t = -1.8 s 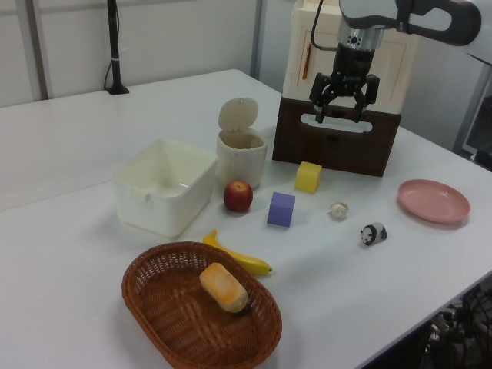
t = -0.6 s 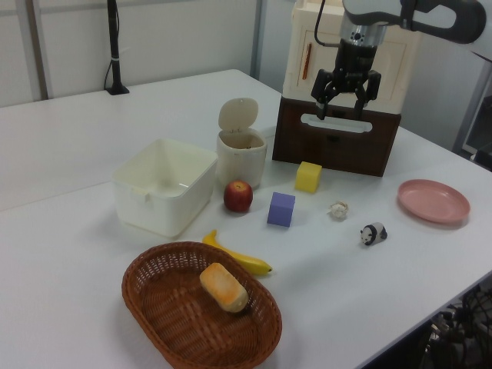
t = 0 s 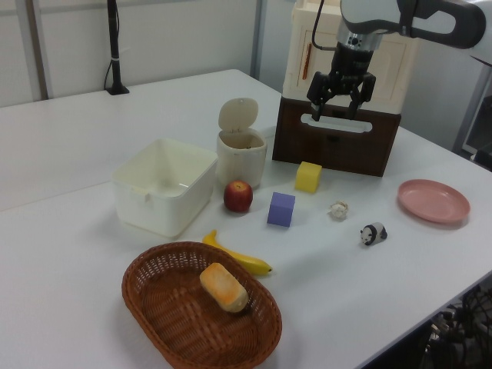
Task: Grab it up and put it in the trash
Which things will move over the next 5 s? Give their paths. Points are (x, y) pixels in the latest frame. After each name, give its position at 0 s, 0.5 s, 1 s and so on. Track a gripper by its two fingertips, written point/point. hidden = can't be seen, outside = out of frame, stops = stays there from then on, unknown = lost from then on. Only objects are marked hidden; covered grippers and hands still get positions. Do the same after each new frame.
gripper: (348, 118)/(316, 120) (348, 116)/(318, 118) (366, 113)/(335, 114) (385, 137)/(352, 135) (388, 166)/(354, 165) (387, 162)/(354, 161) (380, 170)/(348, 168) (369, 183)/(338, 185) (359, 193)/(329, 196) (358, 202)/(328, 207) (357, 208)/(328, 214)

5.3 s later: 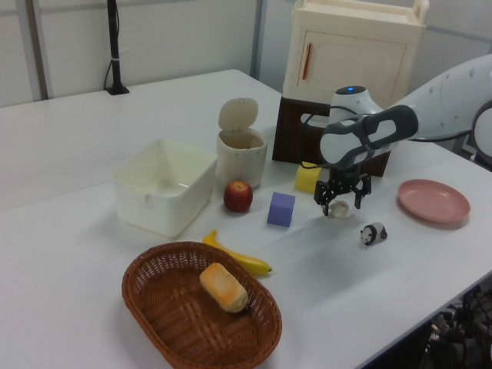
crumpled white paper ball: (338, 210) (340, 209) (342, 209) (341, 203) (328, 151) (298, 124) (267, 122) (253, 127) (251, 139) hidden hidden
gripper: (357, 207)/(327, 213) (356, 206)/(328, 212) (345, 210)/(337, 212) (343, 205)/(337, 206) (330, 153)/(324, 154) (301, 121)/(295, 122) (266, 121)/(260, 123) (254, 125)/(247, 126) (256, 130)/(242, 134) (262, 126)/(235, 133) (291, 116)/(261, 125)

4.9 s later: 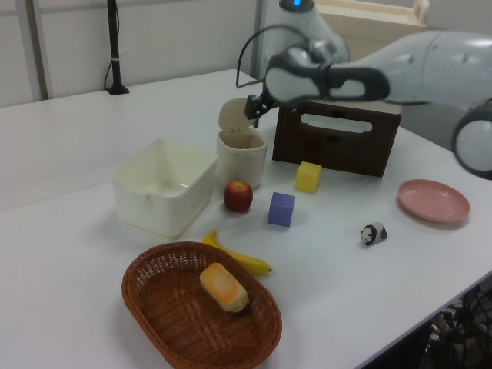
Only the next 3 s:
gripper: (285, 118)/(256, 126) (326, 122)/(292, 127) (358, 115)/(324, 117) (354, 120)/(322, 123) (354, 120)/(322, 123) (350, 124)/(318, 127) (345, 125)/(313, 129)

